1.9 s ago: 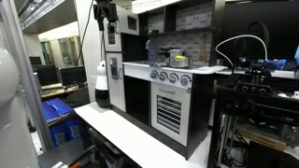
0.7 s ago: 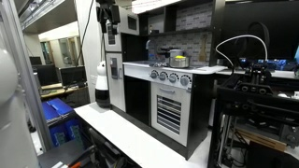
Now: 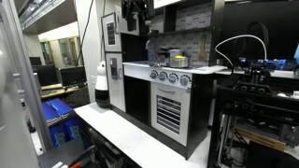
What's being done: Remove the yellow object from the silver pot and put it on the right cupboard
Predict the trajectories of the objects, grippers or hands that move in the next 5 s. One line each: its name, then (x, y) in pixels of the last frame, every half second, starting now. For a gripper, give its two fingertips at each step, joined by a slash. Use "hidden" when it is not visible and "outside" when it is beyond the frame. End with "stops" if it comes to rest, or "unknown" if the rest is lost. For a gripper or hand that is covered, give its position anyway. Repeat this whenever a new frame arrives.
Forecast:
black robot gripper: (130, 31)/(142, 34) (154, 39)/(172, 42) (157, 38)/(175, 40) (159, 37)/(177, 39) (168, 37)/(186, 38) (174, 38)/(192, 40) (173, 38)/(191, 41) (161, 34)/(179, 38) (149, 32)/(166, 38) (155, 33)/(170, 41) (159, 32)/(174, 40)

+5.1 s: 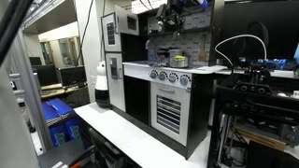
black robot gripper: (159, 32)/(174, 40) (176, 26)/(186, 30) (178, 32)/(186, 37) (179, 42)/(186, 43) (179, 47)/(185, 47) (179, 51)/(183, 50) (180, 55)/(183, 54) (180, 58)/(183, 57) (180, 58)/(183, 57) (178, 59)/(182, 58) (177, 59)/(181, 58)

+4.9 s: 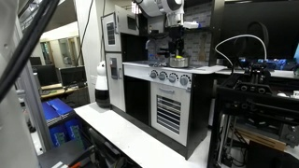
yellow toy lemon: (179, 60) (179, 60) (179, 60) (180, 55) (180, 46) (178, 37) (175, 28) (167, 21) (171, 20) (179, 18) (181, 19)
black robot gripper: (177, 59)/(181, 58) (177, 60)/(180, 59) (177, 60)/(180, 59) (177, 56)/(181, 55) (177, 47)/(181, 46) (176, 38)/(179, 37) (173, 30)/(176, 29) (164, 22)/(168, 22) (169, 21)/(172, 20) (179, 19)/(180, 18) (183, 17)/(181, 19)

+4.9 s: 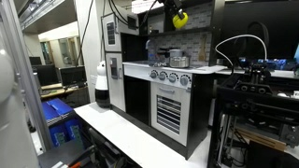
yellow toy lemon: (180, 20) (183, 16) (186, 14) (188, 15) (190, 17) (193, 18) (196, 18) (198, 19) stops
black robot gripper: (183, 18)/(181, 20) (186, 13)/(183, 15) (189, 12)/(185, 14) (191, 13)/(188, 15) (193, 16)/(189, 17) (196, 16)/(192, 18) (200, 17)/(196, 18) (202, 18)/(197, 19) (203, 20)/(198, 21) (203, 21)/(198, 21) (204, 23)/(195, 23)

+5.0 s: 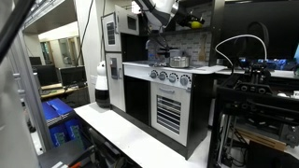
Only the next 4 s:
black robot gripper: (204, 23)/(195, 23) (204, 19)/(194, 21) (202, 16)/(191, 18) (193, 15)/(184, 17) (185, 15)/(177, 18) (174, 13)/(171, 17) (163, 5)/(164, 10) outside outside

